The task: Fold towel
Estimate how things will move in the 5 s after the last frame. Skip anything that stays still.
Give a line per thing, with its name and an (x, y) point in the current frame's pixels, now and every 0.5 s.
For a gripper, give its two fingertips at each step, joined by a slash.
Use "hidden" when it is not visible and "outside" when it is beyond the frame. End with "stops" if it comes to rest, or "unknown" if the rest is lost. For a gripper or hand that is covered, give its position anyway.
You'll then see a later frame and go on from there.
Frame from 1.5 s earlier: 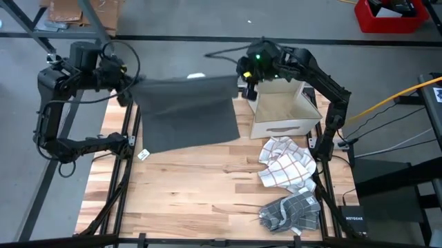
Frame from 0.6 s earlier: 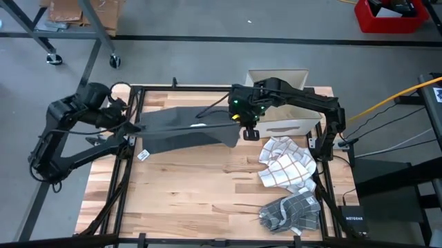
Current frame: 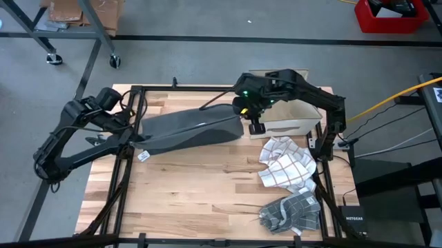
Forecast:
dark gray towel: (191, 129) (191, 130) (191, 131) (190, 131) (191, 128) (192, 126) (191, 126) (191, 125) (191, 125) (192, 127) (192, 143)
robot's left gripper: (142, 141)/(142, 141) (141, 139)/(141, 139) (146, 130)/(146, 130) (142, 123)/(142, 123) (147, 120)/(147, 120) (140, 115)/(145, 115) (147, 121)/(151, 121) (151, 133)/(154, 133) (152, 140)/(152, 140) (157, 156)/(157, 156) (178, 188)/(178, 188)
robot's right gripper: (242, 116)/(242, 116) (244, 129)/(244, 129) (237, 108)/(237, 108) (229, 102)/(229, 102) (227, 95)/(227, 94) (229, 91)/(228, 87) (229, 100)/(229, 94) (225, 116)/(224, 110) (222, 129)/(222, 128) (222, 129)/(222, 129) (216, 128)/(216, 128)

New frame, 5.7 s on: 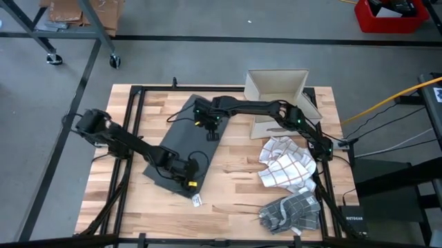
dark gray towel: (188, 146) (188, 146) (189, 147) (191, 149) (189, 157) (189, 158) (189, 158) (189, 158) (189, 158) (190, 159) (193, 161)
robot's left gripper: (193, 185)/(193, 185) (171, 164)/(171, 164) (162, 170)/(162, 170) (171, 191)/(171, 191) (182, 206)/(182, 206) (173, 198)/(173, 198) (162, 198)/(160, 201) (169, 199)/(163, 208) (173, 205)/(167, 214) (178, 199)/(174, 208) (174, 206)/(174, 206)
robot's right gripper: (207, 128)/(207, 128) (204, 153)/(204, 153) (199, 177)/(199, 177) (206, 187)/(206, 187) (216, 191)/(216, 191) (212, 187)/(212, 187) (213, 205)/(212, 201) (209, 208)/(206, 197) (209, 211)/(205, 200) (211, 213)/(208, 202) (210, 209)/(210, 208)

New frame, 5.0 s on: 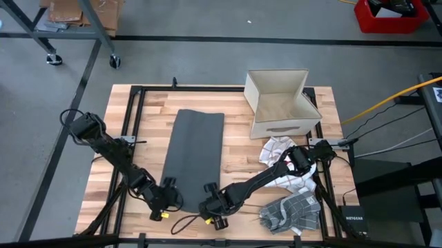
dark gray towel: (193, 161) (191, 170) (189, 180) (190, 172) (191, 164) (192, 161) stops
robot's left gripper: (174, 206)/(174, 206) (166, 229)/(166, 229) (168, 219)/(168, 219) (173, 183)/(173, 183) (175, 172)/(175, 172) (178, 150)/(179, 156) (170, 166)/(169, 171) (166, 192)/(164, 198) (170, 187)/(167, 198) (171, 184)/(168, 194) (170, 186)/(169, 191)
robot's right gripper: (210, 209)/(210, 208) (207, 228)/(207, 227) (204, 222)/(204, 221) (207, 189)/(207, 189) (207, 173)/(207, 172) (208, 165)/(208, 158) (217, 185)/(217, 174) (211, 197)/(210, 186) (212, 192)/(210, 182) (213, 193)/(210, 183) (212, 192)/(211, 185)

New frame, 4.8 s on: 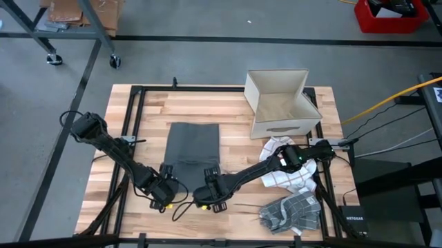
dark gray towel: (192, 158) (192, 164) (193, 192) (193, 196) (195, 185) (193, 172) (192, 160) (191, 157) stops
robot's left gripper: (171, 184)/(169, 193) (167, 194)/(167, 195) (159, 222)/(159, 222) (162, 215)/(162, 215) (168, 191)/(168, 191) (174, 173)/(174, 173) (175, 160)/(175, 160) (168, 149)/(168, 149) (173, 149)/(173, 149) (170, 141)/(171, 147) (157, 135)/(157, 139)
robot's right gripper: (212, 193)/(210, 183) (213, 199)/(213, 198) (212, 229)/(211, 228) (211, 230)/(211, 230) (214, 201)/(214, 201) (214, 180)/(215, 179) (212, 160)/(213, 156) (215, 144)/(218, 135) (210, 150)/(212, 143) (208, 159)/(211, 152) (209, 157)/(211, 150)

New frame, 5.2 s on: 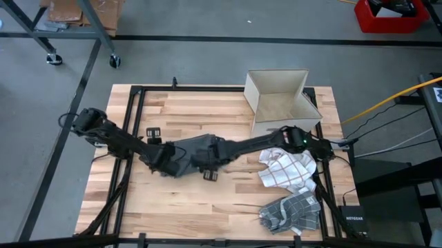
dark gray towel: (190, 156) (190, 156) (190, 156) (190, 156) (190, 156) (189, 152) (186, 133) (183, 127) (181, 124) stops
robot's left gripper: (156, 140)/(156, 143) (167, 141)/(167, 142) (168, 135)/(168, 136) (197, 149)/(197, 150) (208, 147)/(208, 147) (201, 131)/(201, 131) (183, 112)/(183, 112) (177, 108)/(177, 108) (188, 111)/(188, 111) (214, 134)/(214, 135) (239, 152)/(237, 160)
robot's right gripper: (210, 163)/(212, 155) (232, 145)/(234, 136) (269, 117)/(273, 108) (294, 114)/(299, 106) (274, 136)/(277, 129) (258, 145)/(260, 138) (251, 150)/(253, 144) (250, 150)/(252, 144) (250, 149)/(252, 142) (249, 148)/(251, 142) (248, 146)/(250, 140)

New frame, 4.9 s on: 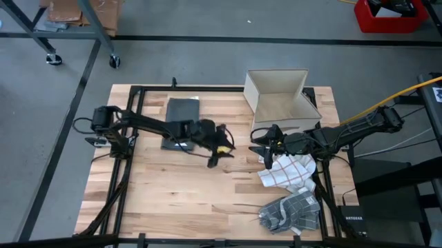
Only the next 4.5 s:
white checked towel: (288, 164) (288, 164) (288, 164) (288, 164) (288, 164) (288, 164) (288, 164) (289, 164) (276, 159) (240, 148)
robot's left gripper: (235, 149)/(234, 156) (245, 161)/(243, 169) (247, 159)/(245, 166) (243, 152)/(242, 159) (238, 148)/(237, 154) (234, 149)/(233, 156) (234, 149)/(233, 156) (234, 149)/(233, 156) (224, 145)/(224, 149) (210, 131)/(209, 135)
robot's right gripper: (249, 148)/(251, 141) (247, 143)/(248, 137) (255, 162)/(258, 158) (266, 175)/(270, 173) (260, 183)/(266, 179) (262, 186)/(268, 181) (275, 173)/(280, 169) (279, 166)/(279, 166) (257, 148)/(257, 148) (244, 111)/(244, 110)

